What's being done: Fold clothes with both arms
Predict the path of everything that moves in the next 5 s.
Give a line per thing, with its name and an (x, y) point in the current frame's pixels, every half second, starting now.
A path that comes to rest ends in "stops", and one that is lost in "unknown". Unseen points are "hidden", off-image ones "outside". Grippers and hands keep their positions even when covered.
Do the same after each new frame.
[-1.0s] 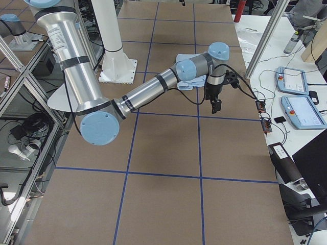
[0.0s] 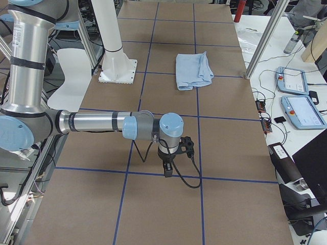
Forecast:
metal rod with green handle: hidden hidden hidden hidden hidden hidden hidden (20, 208) (25, 197) (34, 180) (41, 165)

